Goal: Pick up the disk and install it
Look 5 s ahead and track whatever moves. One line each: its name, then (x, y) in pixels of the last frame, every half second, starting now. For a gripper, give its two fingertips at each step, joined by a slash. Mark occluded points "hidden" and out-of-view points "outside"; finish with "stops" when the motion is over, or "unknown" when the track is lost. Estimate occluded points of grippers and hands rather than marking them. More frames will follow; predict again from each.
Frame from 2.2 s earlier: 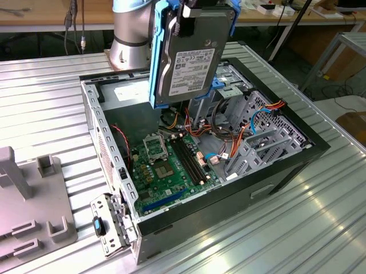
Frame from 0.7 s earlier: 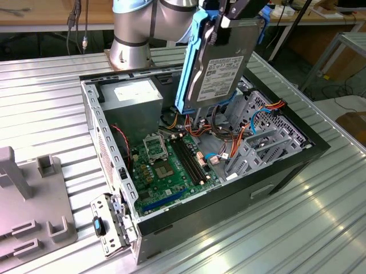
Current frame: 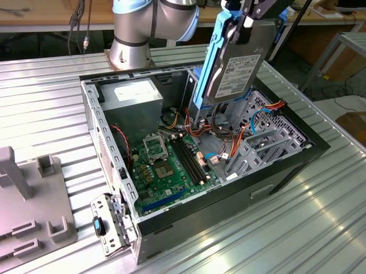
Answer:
hard disk in blue caddy: (237, 58) (244, 58) (250, 58) (254, 60) (258, 62) (265, 66) (274, 67) (281, 69) (287, 73) (292, 78) (294, 82)
gripper: (231, 31)/(242, 41) (238, 31)/(250, 41) (244, 31)/(255, 40) (245, 31)/(256, 40) (252, 35)/(264, 45) (263, 39)/(275, 48) (273, 40)/(285, 50) (279, 43)/(292, 53) (288, 49)/(301, 59) (293, 52)/(306, 62) (295, 57)/(308, 67)

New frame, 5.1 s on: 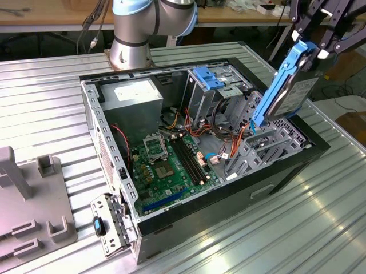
hard disk in blue caddy: (294, 83) (292, 89) (290, 96) (288, 102) (287, 109) (285, 112) (285, 113) (284, 115) (283, 116) (282, 117) (281, 119)
gripper: (295, 59)/(308, 69) (295, 70)/(308, 79) (293, 76)/(305, 86) (289, 84)/(301, 94) (286, 89)/(298, 99) (285, 91)/(296, 101) (284, 92)/(295, 102) (284, 94)/(295, 104) (283, 96)/(293, 106) (281, 98)/(292, 108) (280, 100)/(290, 110)

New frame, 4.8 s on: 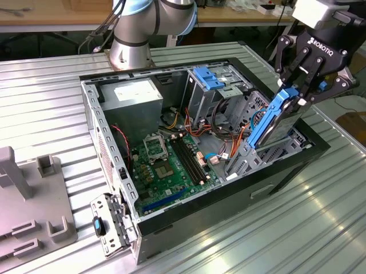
hard disk in blue caddy: (281, 118) (279, 121) (277, 123) (275, 126) (273, 129) (272, 131) (271, 134) (269, 136) (268, 138) (267, 140) (266, 142)
gripper: (281, 99)/(291, 109) (279, 102)/(289, 112) (278, 105)/(288, 114) (276, 108)/(286, 117) (274, 111)/(284, 120) (272, 113)/(282, 123) (271, 116)/(280, 126) (269, 118)/(279, 128) (268, 120)/(277, 129) (267, 122)/(276, 132) (266, 124)/(275, 134)

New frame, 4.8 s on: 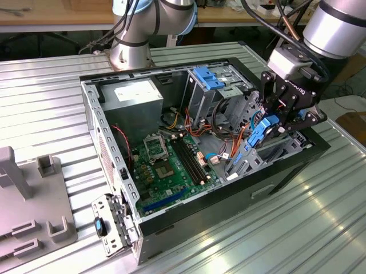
hard disk in blue caddy: (266, 141) (265, 143) (262, 149) (257, 156) stops
gripper: (266, 124)/(275, 133) (265, 125)/(274, 135) (265, 125)/(274, 135) (264, 124)/(275, 136) (264, 124)/(275, 136) (267, 128)/(272, 133) (269, 130)/(269, 131) (273, 129)/(273, 129) (280, 126)/(281, 127) stops

